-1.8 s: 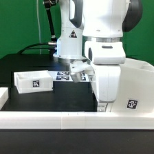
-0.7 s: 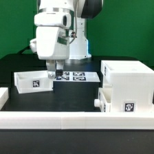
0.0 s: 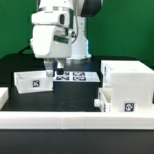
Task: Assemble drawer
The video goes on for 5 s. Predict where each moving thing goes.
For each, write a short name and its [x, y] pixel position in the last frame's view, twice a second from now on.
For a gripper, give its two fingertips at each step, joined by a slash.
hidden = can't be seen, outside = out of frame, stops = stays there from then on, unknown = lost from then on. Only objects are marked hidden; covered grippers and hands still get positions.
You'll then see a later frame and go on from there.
white drawer with knob: [34, 81] [34, 81] [34, 81] [34, 81] [34, 81] [34, 81] [34, 81] [34, 81] [34, 81] [35, 81] [40, 80]
gripper: [49, 76]/[58, 74] [42, 74]/[60, 73] [37, 73]/[58, 73] [45, 72]/[65, 69] [41, 72]/[61, 70] [37, 73]/[57, 70] [36, 74]/[56, 73] [36, 80]/[54, 78] [37, 82]/[55, 80] [44, 81]/[49, 81] [51, 80]/[52, 79]

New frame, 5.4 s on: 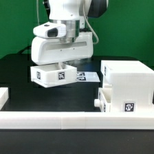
white drawer with knob: [54, 75] [56, 76] [64, 79] [71, 80] [79, 81] [82, 83] [84, 84] [86, 85] [87, 86] [89, 86] [91, 87]
gripper: [64, 74]/[65, 74] [64, 74]/[65, 74] [63, 76]/[64, 76] [62, 77]/[62, 76] [69, 79]/[69, 78] [69, 80]/[69, 79] [73, 81]/[72, 80] [72, 82]/[72, 81] [75, 84]/[74, 83] [76, 83]/[76, 83] [77, 84]/[77, 83]

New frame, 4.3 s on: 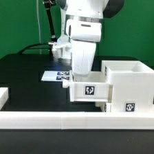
white drawer with knob: [89, 86] [90, 87] [92, 87] [94, 87] [95, 88] [96, 88] [96, 88] [96, 88] [96, 88] [96, 88] [102, 87]
gripper: [76, 83]/[76, 83] [76, 84]/[76, 83] [80, 84]/[80, 83] [82, 84]/[82, 84] [84, 84]/[84, 84] [85, 85]/[84, 82] [86, 78]/[84, 72] [69, 65]/[69, 59] [70, 74]/[69, 70] [67, 85]/[66, 79] [78, 92]/[77, 85]

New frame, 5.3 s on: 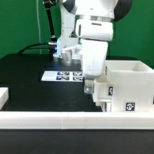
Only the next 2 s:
white drawer with knob: [109, 87] [110, 87] [111, 87] [116, 87] [121, 86]
gripper: [88, 92]/[86, 85] [90, 92]/[88, 85] [88, 90]/[86, 84] [91, 92]/[86, 85] [103, 93]/[98, 85]

